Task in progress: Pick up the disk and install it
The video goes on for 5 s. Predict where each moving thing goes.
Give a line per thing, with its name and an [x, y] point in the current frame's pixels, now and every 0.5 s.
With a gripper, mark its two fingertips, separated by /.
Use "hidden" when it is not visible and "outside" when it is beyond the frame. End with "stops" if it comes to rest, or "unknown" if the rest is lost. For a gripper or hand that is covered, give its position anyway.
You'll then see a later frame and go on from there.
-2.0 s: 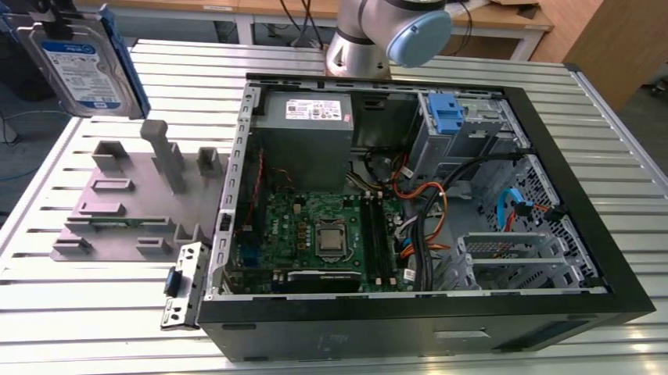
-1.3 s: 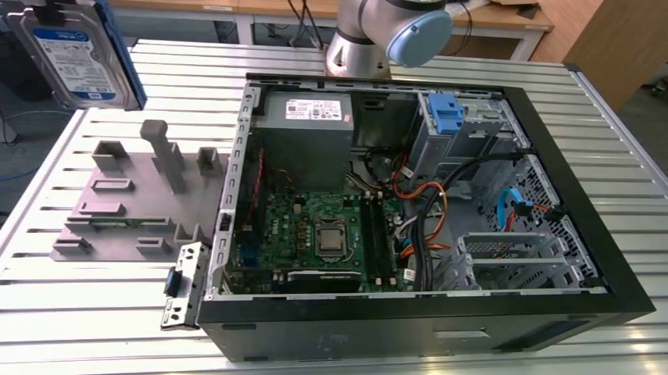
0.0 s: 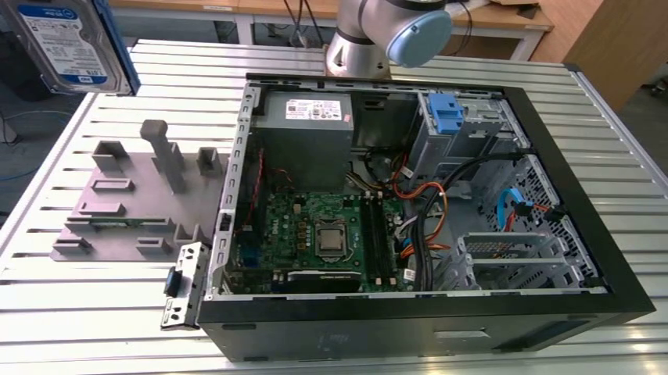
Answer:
hard disk in blue caddy: [66, 36] [65, 35] [65, 34] [65, 33] [65, 33] [63, 30] [61, 25] [58, 21] stops
gripper: outside/[35, 2] outside outside outside outside outside outside outside stops

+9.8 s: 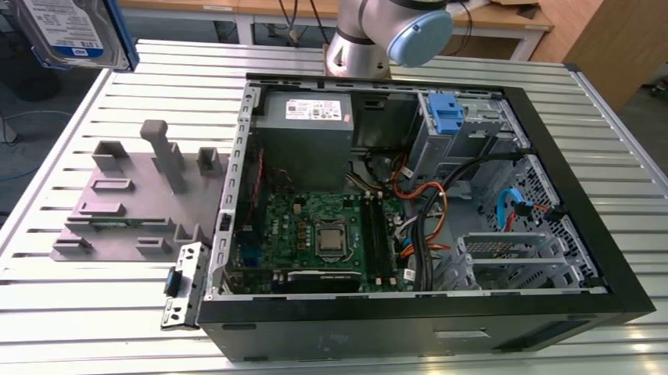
hard disk in blue caddy: [63, 7] [63, 7] [65, 7] [70, 7] [77, 7] [83, 7] [88, 7] [92, 7] [99, 7] [107, 7] [115, 8]

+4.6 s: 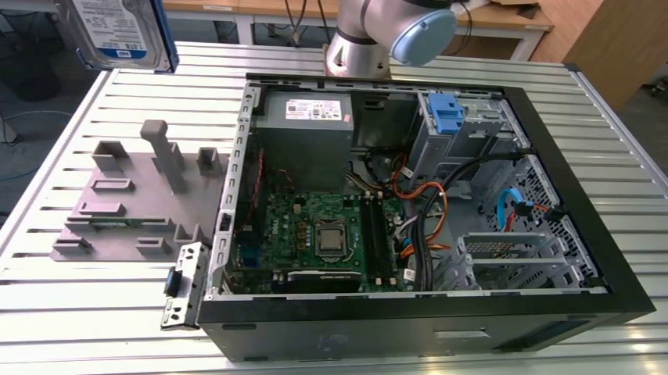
hard disk in blue caddy: [109, 7] [116, 8] [125, 8] [135, 8] [144, 8] [151, 8] [159, 8] [160, 8] [161, 8] [163, 8] [168, 8]

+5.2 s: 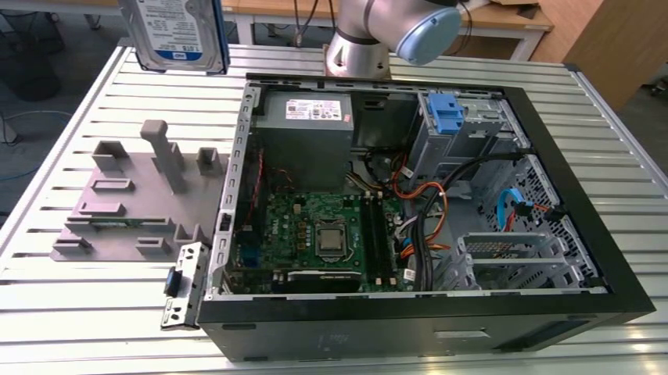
hard disk in blue caddy: [169, 8] [178, 8] [187, 8] [198, 9] [208, 9] [220, 9] [232, 9] [246, 9] [256, 9] [268, 9] [280, 10]

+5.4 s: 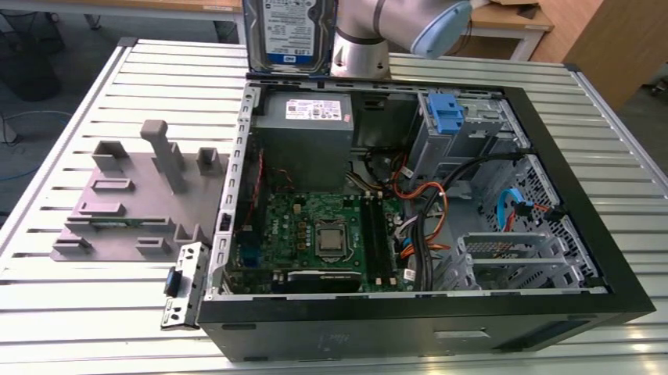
hard disk in blue caddy: [289, 10] [294, 10] [299, 10] [304, 10] [307, 11] [308, 14] [309, 16] [310, 18] [310, 21] [311, 26] [312, 28]

